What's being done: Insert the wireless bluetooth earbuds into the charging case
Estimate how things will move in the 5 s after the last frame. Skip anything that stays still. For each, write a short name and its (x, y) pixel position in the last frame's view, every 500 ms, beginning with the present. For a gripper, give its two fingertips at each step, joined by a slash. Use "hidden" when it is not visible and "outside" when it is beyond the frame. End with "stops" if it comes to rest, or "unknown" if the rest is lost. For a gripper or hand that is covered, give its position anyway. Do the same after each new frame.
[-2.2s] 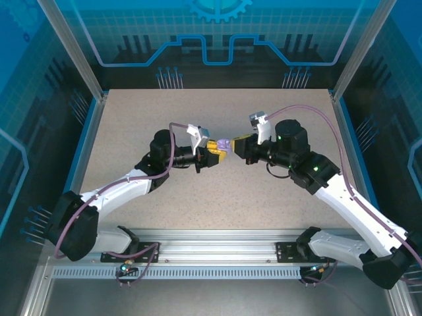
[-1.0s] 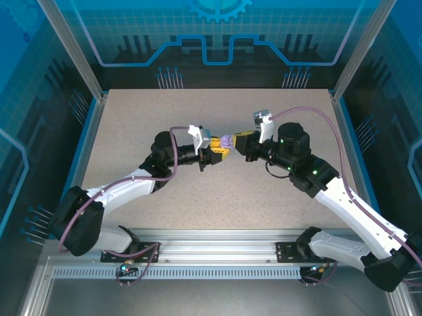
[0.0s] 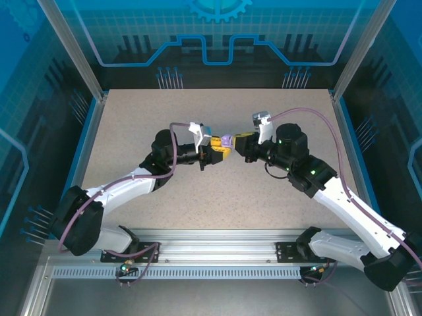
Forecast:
purple charging case: (228, 141) (228, 142) (228, 142) (228, 144) (228, 144) (228, 144) (226, 146) (218, 150) (214, 155) stops
first purple earbud: (231, 140) (232, 140) (233, 140) (232, 140) (232, 141) (233, 143) hidden hidden hidden hidden (239, 173)
robot's left gripper: (229, 145)/(230, 149) (229, 146)/(230, 150) (229, 146)/(230, 150) (229, 147)/(230, 151) (229, 147)/(230, 151) (229, 148)/(230, 152) (226, 149)/(228, 153) (217, 153)/(219, 157) (213, 159)/(215, 162) stops
robot's right gripper: (234, 138)/(237, 137) (234, 140)/(237, 139) (236, 140)/(239, 139) (231, 144)/(242, 140) (227, 145)/(236, 143) (233, 143)/(237, 142) (242, 141)/(245, 140) (241, 158)/(244, 158) (236, 165)/(239, 164) stops

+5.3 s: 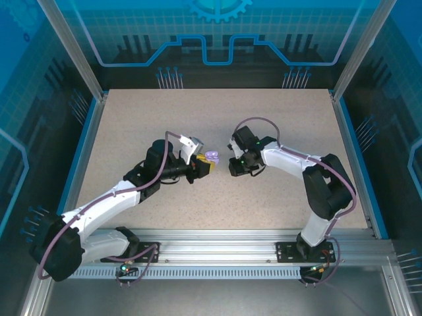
purple charging case: (212, 157) (211, 158) (211, 158) (211, 159) (210, 159) (210, 158) (210, 158) (210, 159) (213, 158) (218, 157) (220, 154)
robot's left gripper: (211, 161)/(213, 164) (211, 161)/(213, 164) (210, 162)/(213, 165) (210, 163)/(213, 165) (210, 162)/(212, 165) (210, 162)/(212, 165) (209, 162)/(212, 165) (209, 162)/(212, 165) (212, 164)/(215, 166) (218, 161)/(221, 163) (223, 159)/(225, 162)
robot's right gripper: (233, 172)/(236, 171) (238, 178)/(240, 177) (241, 171)/(243, 171) (241, 167)/(244, 166) (234, 167)/(242, 165) (234, 168)/(241, 166) (235, 167)/(239, 166) (241, 167)/(243, 166) (243, 150)/(245, 149) (236, 144)/(238, 143) (231, 146)/(233, 144)

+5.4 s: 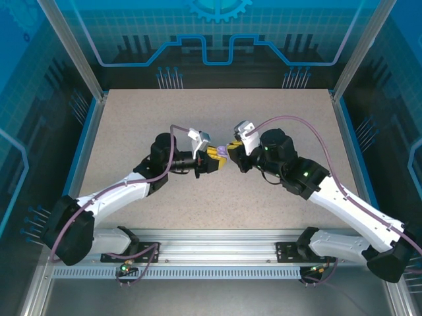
purple charging case: (222, 152) (222, 151) (222, 151) (223, 150) (222, 151) (222, 151) (222, 150) (222, 150) (221, 149) (209, 147) (193, 148)
first purple earbud: (226, 147) (225, 148) (224, 149) (224, 149) (224, 149) (224, 150) (224, 150) (223, 150) (222, 149) (210, 147) (195, 147)
robot's left gripper: (224, 156)/(225, 159) (224, 156)/(226, 159) (225, 155)/(226, 158) (224, 155)/(226, 158) (224, 156)/(225, 159) (223, 156)/(225, 159) (222, 154)/(224, 157) (222, 154)/(223, 157) (222, 154)/(224, 158) (208, 147)/(210, 150) (191, 154)/(193, 157)
robot's right gripper: (229, 147)/(231, 145) (227, 149)/(229, 147) (226, 150)/(228, 148) (222, 152)/(233, 142) (223, 150)/(236, 141) (224, 153)/(237, 144) (228, 152)/(241, 144) (231, 152)/(244, 144) (235, 151)/(249, 144) (230, 155)/(243, 149) (201, 156)/(210, 152)

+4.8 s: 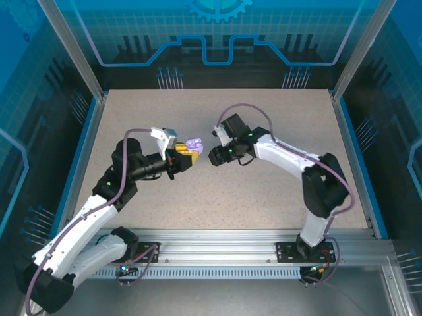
purple charging case: (194, 146) (191, 150) (188, 153) (185, 156) (185, 156) (185, 156) (190, 157) (196, 157) (202, 159) (212, 159) (218, 159)
first purple earbud: (196, 145) (193, 149) (189, 152) (186, 155) (186, 155) (186, 155) (192, 155) (197, 156) (204, 158) (213, 158) (220, 158)
robot's left gripper: (194, 149)/(197, 153) (187, 157)/(190, 160) (186, 158)/(189, 161) (185, 159)/(188, 162) (185, 159)/(187, 162) (185, 159)/(188, 162) (191, 160)/(194, 162) (196, 161)/(199, 162) (203, 164)/(206, 165) (212, 163)/(214, 164) (219, 163)/(220, 166)
robot's right gripper: (213, 160)/(224, 155) (188, 154)/(195, 151) (188, 159)/(194, 156) (187, 159)/(193, 155) (190, 157)/(193, 155) (204, 157)/(206, 156) (229, 162)/(231, 161) (238, 153)/(240, 152) (237, 150)/(239, 150) (235, 149)/(237, 148) (226, 153)/(228, 152)

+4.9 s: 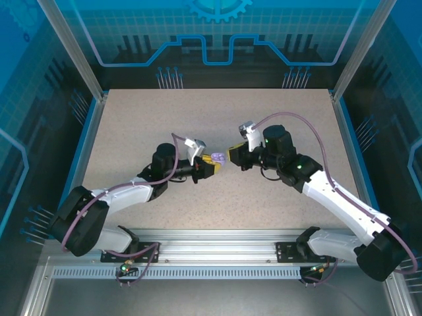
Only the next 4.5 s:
second purple earbud: (226, 154) (218, 154) stops
robot's right gripper: (228, 151)/(231, 150) (222, 153)/(225, 151) (222, 152)/(224, 150) (221, 153)/(223, 151) (221, 153)/(224, 151) (221, 153)/(224, 150) (219, 155)/(222, 152) (218, 157)/(224, 152) (223, 154)/(231, 148) (237, 146)/(245, 143)

